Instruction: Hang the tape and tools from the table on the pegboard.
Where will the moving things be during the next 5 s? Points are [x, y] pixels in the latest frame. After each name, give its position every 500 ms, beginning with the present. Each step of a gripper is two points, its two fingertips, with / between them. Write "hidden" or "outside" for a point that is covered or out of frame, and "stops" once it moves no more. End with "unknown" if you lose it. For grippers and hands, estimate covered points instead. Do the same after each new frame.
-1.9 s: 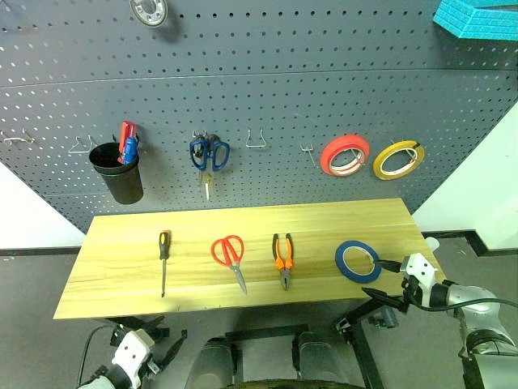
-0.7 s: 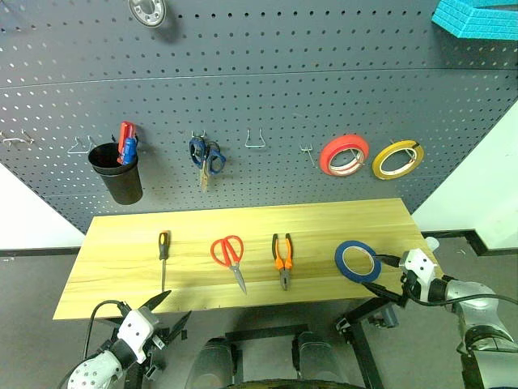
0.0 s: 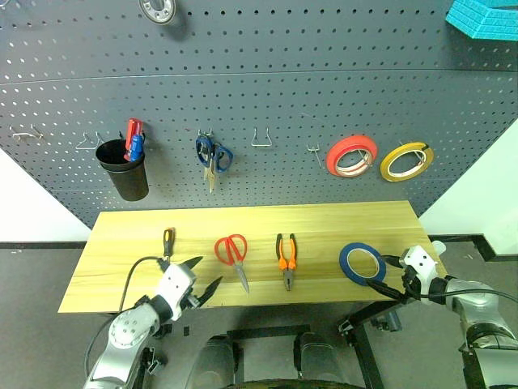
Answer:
blue tape roll: [363, 264] [355, 259] [359, 262] [357, 259] [355, 257] [353, 256] [352, 256] [331, 222] [307, 176] [305, 166] [299, 166]
orange and black pliers: [287, 261] [281, 259] [284, 259] [281, 257] [279, 257] [280, 257] [280, 258] [279, 257] [280, 258] [279, 258] [275, 258]
red-handled scissors: [235, 259] [230, 259] [233, 257] [229, 257] [228, 258] [228, 258] [228, 258] [226, 258] stops
black and orange screwdriver: [168, 257] [162, 259] [165, 256] [162, 256] [160, 257] [160, 257] [161, 257] [159, 258] [159, 258] [159, 258] [156, 260]
left gripper: [203, 257]/[223, 276] [233, 252]/[249, 275] [228, 261]/[245, 284] [228, 261]/[244, 284] [230, 259]/[246, 283] [231, 257]/[247, 282] [232, 255]/[248, 280] [227, 238]/[246, 262] [220, 222]/[241, 245] [209, 224]/[231, 245] [202, 237]/[221, 260]
right gripper: [365, 280]/[378, 256] [367, 289]/[380, 265] [305, 241]/[314, 225] [308, 243]/[321, 225] [323, 255]/[335, 237] [327, 258]/[337, 244] [332, 260]/[338, 250] [325, 235]/[327, 239] [305, 191]/[309, 197] [302, 185]/[305, 200] [282, 230]/[289, 224]

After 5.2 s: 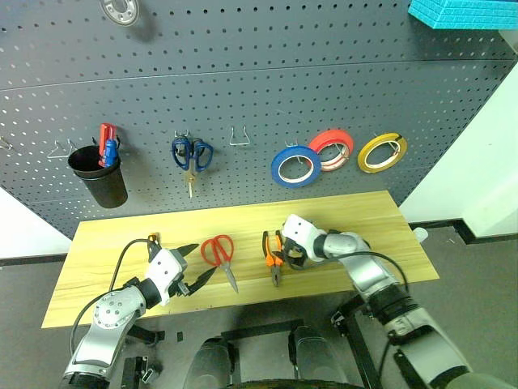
blue tape roll: [295, 166] [295, 164] [293, 154] [294, 152] [295, 152] [298, 153] stops
orange and black pliers: [274, 258] [272, 255] [268, 251] [268, 247] [245, 223] [215, 166] [220, 65] [230, 91] [238, 112] stops
black and orange screwdriver: [154, 262] [151, 259] [146, 255] [145, 254] [146, 254] [147, 253] stops
left gripper: [199, 244]/[217, 267] [189, 258]/[205, 281] [187, 271]/[203, 296] [186, 269]/[203, 293] [172, 244]/[194, 264] [153, 208]/[183, 224] [158, 186]/[191, 201] [162, 192]/[194, 207] [164, 206]/[195, 217] [178, 234]/[209, 242] [193, 249]/[222, 255]
right gripper: [272, 252]/[282, 234] [264, 258]/[280, 247] [256, 255]/[275, 247] [262, 250]/[273, 246] [241, 230]/[252, 223] [208, 181]/[225, 167] [205, 86]/[234, 63] [212, 101]/[241, 77] [228, 126]/[256, 83] [275, 204]/[282, 159] [299, 253]/[297, 213]

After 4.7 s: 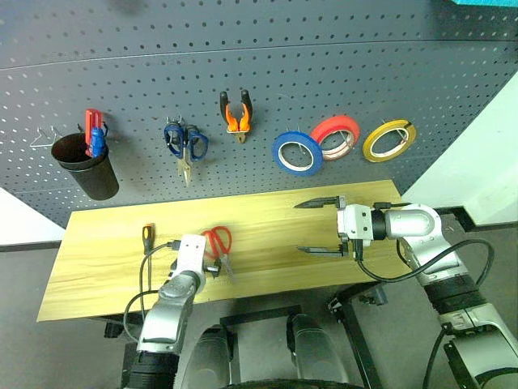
blue tape roll: [297, 154] [300, 153] [300, 153] [301, 153] [300, 153] [299, 152] [297, 152] [295, 151] [299, 150] [305, 150] [308, 150]
orange and black pliers: [237, 116] [241, 115] [240, 114] [241, 114] [240, 114] [240, 113] [236, 113] [235, 112] [239, 110] [246, 109] [249, 110]
red-handled scissors: [219, 252] [221, 251] [220, 251] [224, 249] [228, 247] [229, 246] [225, 248] [213, 246] [191, 230] [159, 188] [147, 147]
left gripper: [188, 246]/[219, 254] [197, 252]/[224, 256] [207, 255]/[229, 256] [211, 255]/[233, 257] [218, 254]/[240, 256] [223, 252]/[244, 253] [223, 254]/[237, 253] [211, 254]/[220, 253] [187, 240]/[196, 240] [158, 198]/[170, 200] [145, 162]/[161, 165]
right gripper: [296, 248]/[294, 207] [302, 257]/[299, 217] [305, 264]/[302, 225] [307, 269]/[304, 230] [310, 272]/[307, 233] [313, 275]/[310, 235] [315, 276]/[313, 237] [311, 267]/[310, 227] [299, 241]/[302, 199] [290, 215]/[294, 171] [288, 213]/[292, 169]

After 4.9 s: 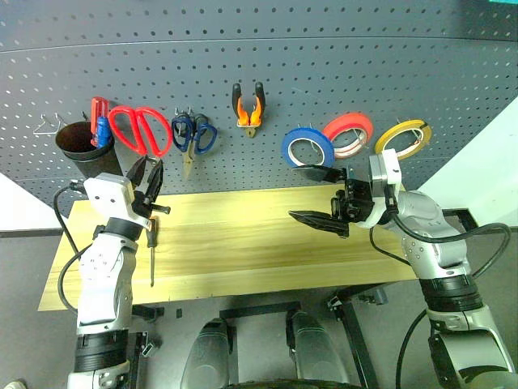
blue tape roll: [308, 150] [306, 151] [303, 153] [301, 153] [300, 153] [300, 153] [303, 154] [306, 155] [305, 156] [304, 157] [302, 161]
orange and black pliers: [249, 109] [247, 111] [245, 113] [242, 114] [241, 114] [241, 114] [245, 115] [249, 115] [248, 117] [247, 119] [247, 124]
red-handled scissors: [145, 146] [156, 149] [167, 153] [175, 154] [179, 153] [183, 152] [185, 152] [184, 153] [180, 155] [179, 157] [181, 161]
black and orange screwdriver: [152, 246] [151, 248] [151, 250] [150, 251] [148, 251] [142, 244] [73, 152] [24, 66] [72, 98] [111, 143] [114, 149]
left gripper: [146, 156]/[161, 160] [141, 186]/[161, 189] [136, 217]/[162, 218] [135, 238]/[160, 238] [139, 243]/[153, 243] [138, 234]/[147, 235] [68, 132]/[74, 130] [13, 45]/[23, 43] [41, 72]/[70, 78] [88, 129]/[124, 144] [121, 191]/[151, 204]
right gripper: [288, 212]/[292, 168] [286, 217]/[291, 174] [284, 222]/[289, 180] [285, 230]/[291, 189] [287, 235]/[293, 195] [290, 229]/[294, 186] [286, 219]/[289, 173] [283, 209]/[286, 164] [287, 204]/[290, 161] [296, 214]/[301, 175] [315, 233]/[325, 200]

